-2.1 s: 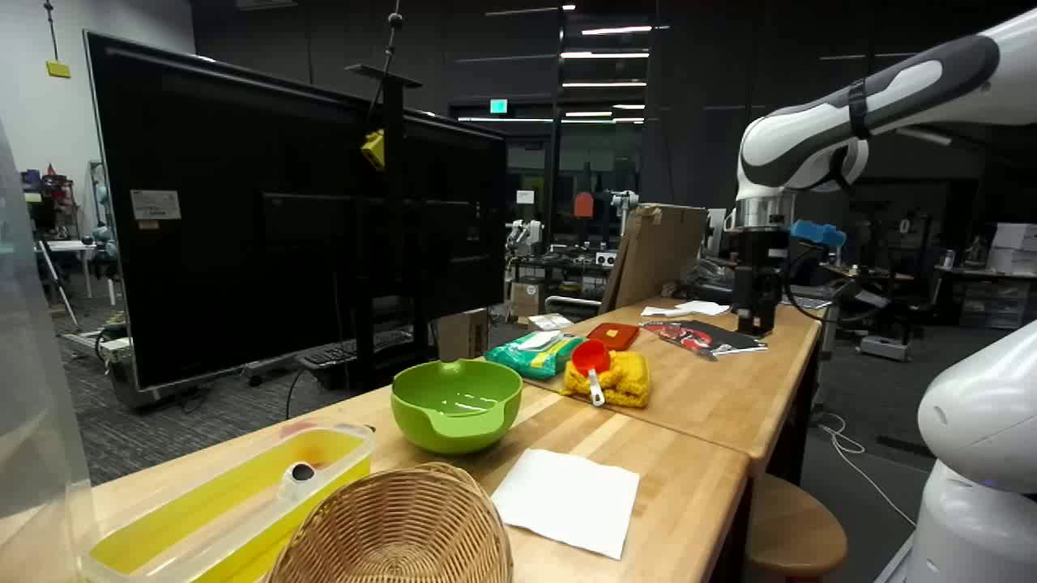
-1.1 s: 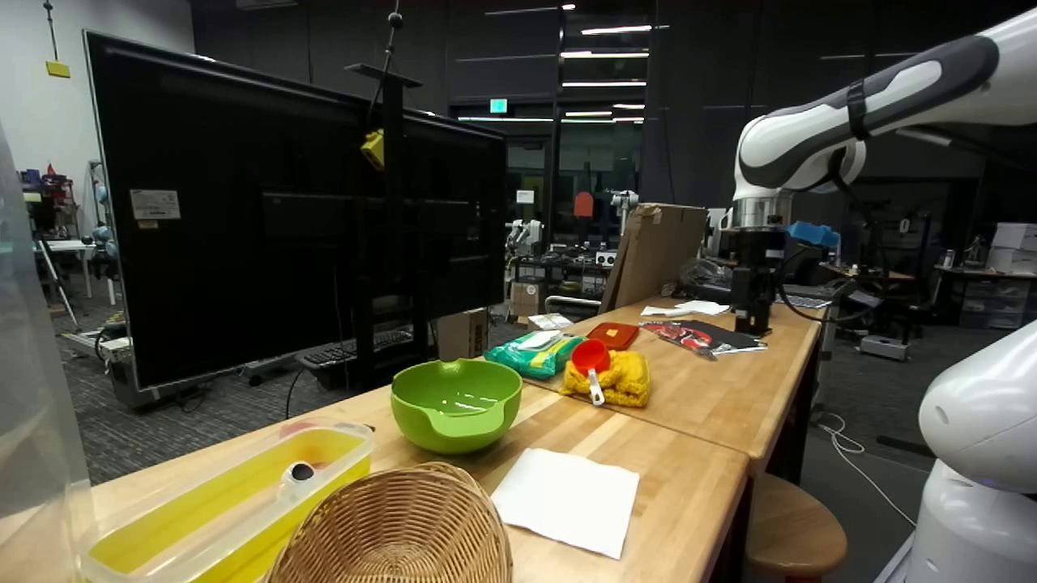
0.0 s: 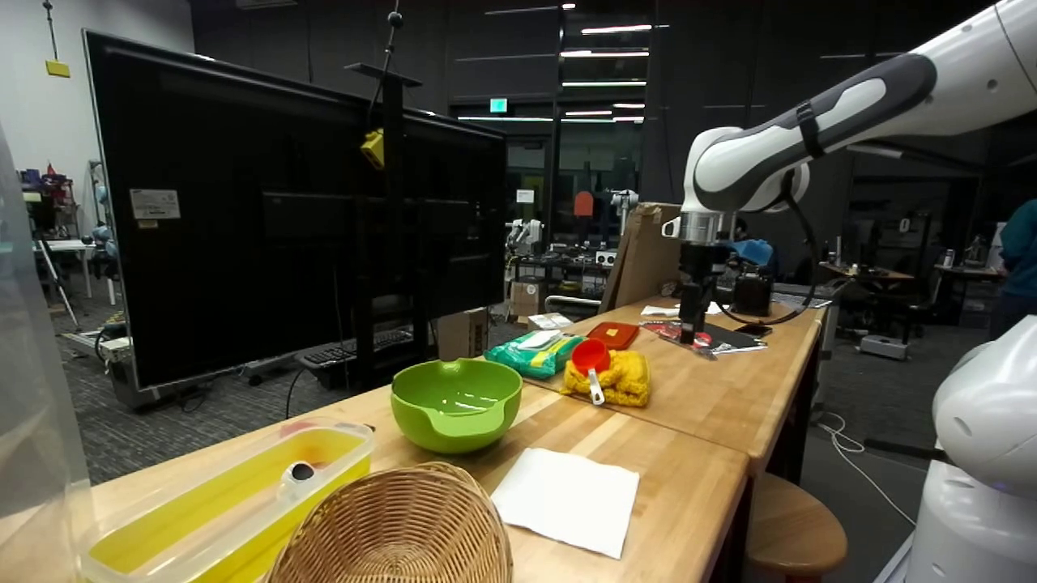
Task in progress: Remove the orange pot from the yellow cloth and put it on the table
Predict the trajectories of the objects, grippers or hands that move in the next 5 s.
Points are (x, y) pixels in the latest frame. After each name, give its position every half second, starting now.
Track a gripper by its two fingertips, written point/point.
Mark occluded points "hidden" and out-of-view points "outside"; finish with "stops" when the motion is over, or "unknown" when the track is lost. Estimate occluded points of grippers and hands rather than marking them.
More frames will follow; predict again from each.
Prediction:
gripper: (697, 332)/(688, 343) (662, 311)/(650, 325) (644, 318)/(626, 332) (623, 321)/(602, 335) (625, 329)/(601, 345) (628, 336)/(603, 355) (625, 333)/(599, 352) (623, 331)/(596, 350) (620, 344)/(600, 357) (612, 349)/(608, 351) (616, 346)/(615, 347)

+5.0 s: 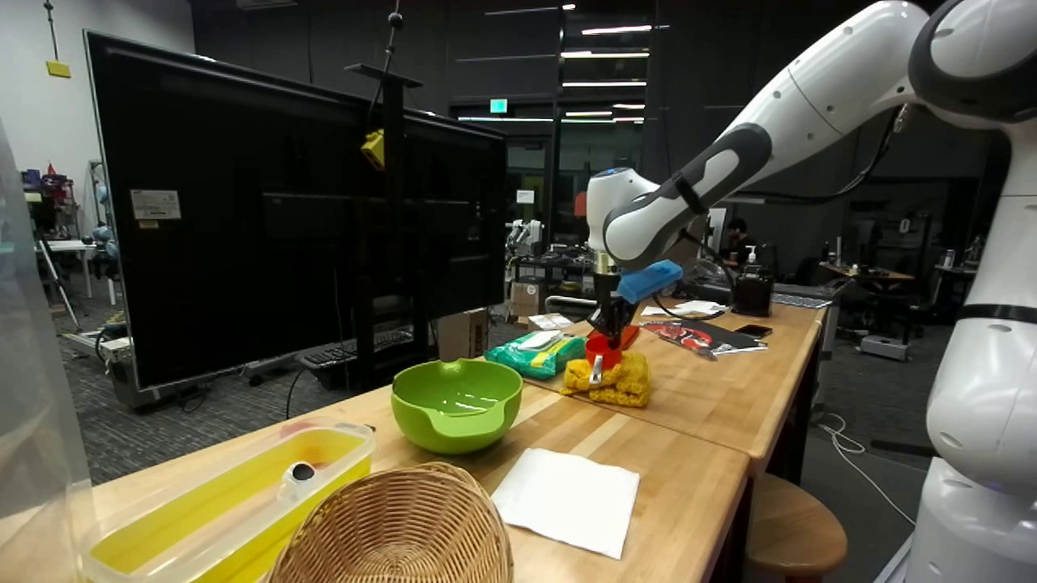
orange measuring cup with metal handle: (601, 356) (624, 337) (647, 319) (651, 309) (620, 315) (612, 317) (627, 325) (643, 333) (669, 347) (683, 360) (685, 372)
gripper: (616, 346)/(615, 347) (646, 317)/(645, 318) (694, 303)/(692, 303) (671, 315)/(669, 315) (640, 328)/(639, 327) (629, 330)/(628, 330) (641, 337)/(640, 336) (662, 347)/(661, 347) (689, 363)/(688, 362) (702, 375)/(701, 374) (708, 381)/(701, 376)

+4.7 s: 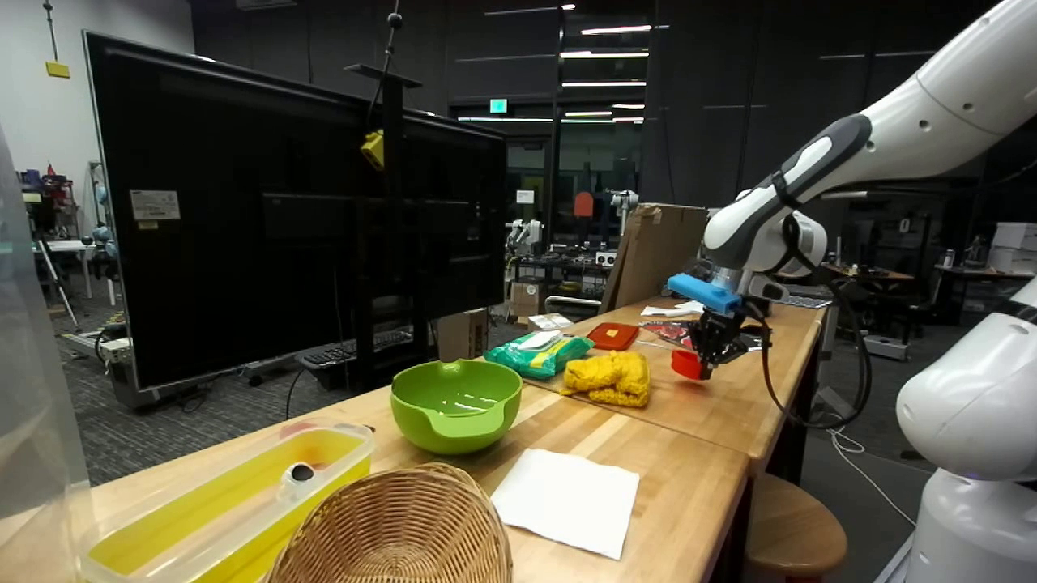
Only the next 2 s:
gripper: (704, 377)/(703, 376) (711, 382)/(698, 373) (707, 361)/(676, 342) (681, 323)/(640, 302) (724, 332)/(675, 317)

